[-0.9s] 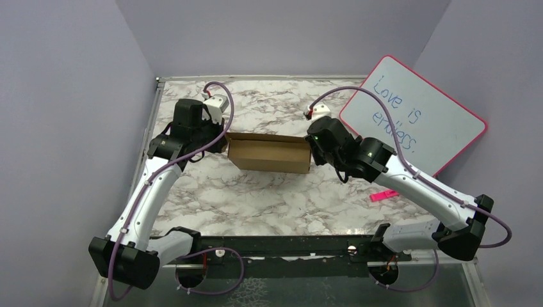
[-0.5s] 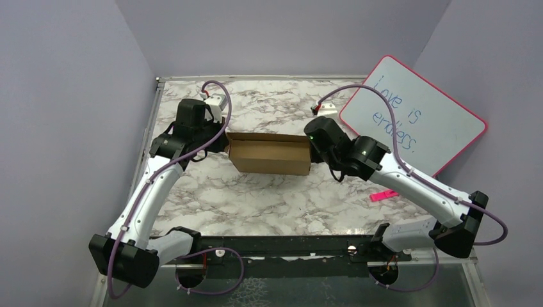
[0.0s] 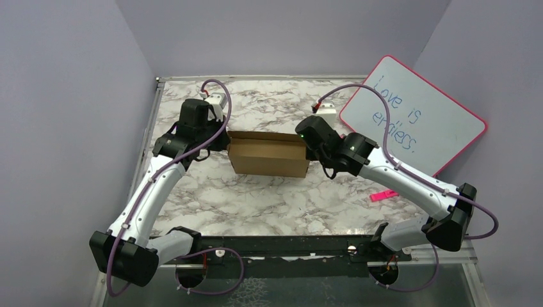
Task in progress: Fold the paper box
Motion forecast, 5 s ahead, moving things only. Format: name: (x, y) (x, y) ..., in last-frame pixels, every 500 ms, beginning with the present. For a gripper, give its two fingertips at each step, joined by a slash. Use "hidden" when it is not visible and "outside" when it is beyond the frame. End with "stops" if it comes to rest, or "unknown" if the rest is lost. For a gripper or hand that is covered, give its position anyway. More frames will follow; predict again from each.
robot's left gripper: (230, 140)/(230, 140) (233, 139)/(233, 139) (234, 138)/(234, 138) (234, 144)/(236, 144) (223, 137)/(240, 138) (222, 127)/(237, 124) (232, 137)/(241, 135) (234, 144)/(242, 142) (233, 148)/(237, 145) stops
robot's right gripper: (311, 147)/(311, 147) (313, 146)/(313, 146) (313, 144)/(313, 144) (307, 147)/(316, 147) (307, 138)/(335, 136) (312, 126)/(335, 129) (307, 141)/(323, 144) (306, 146)/(317, 148) (308, 147)/(314, 149) (311, 148)/(315, 150) (308, 146)/(312, 147)

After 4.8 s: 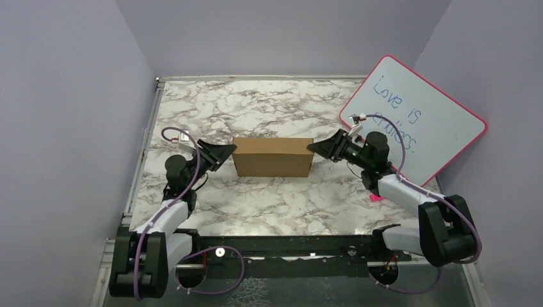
robot's left gripper: (232, 150)/(235, 146) (231, 147)/(233, 143) (221, 138)/(228, 134) (199, 122)/(222, 122) (180, 138)/(207, 137) (173, 140)/(201, 136) (172, 140)/(201, 137) (169, 142)/(197, 137) (169, 141)/(197, 137) (168, 143)/(198, 139) (154, 153)/(185, 146)
robot's right gripper: (310, 149)/(314, 150) (308, 144)/(312, 144) (307, 141)/(316, 139) (295, 142)/(306, 126) (271, 151)/(275, 127) (267, 156)/(269, 135) (265, 165)/(263, 147) (268, 162)/(267, 147) (271, 182)/(272, 158) (287, 158)/(306, 139) (355, 136)/(383, 139)

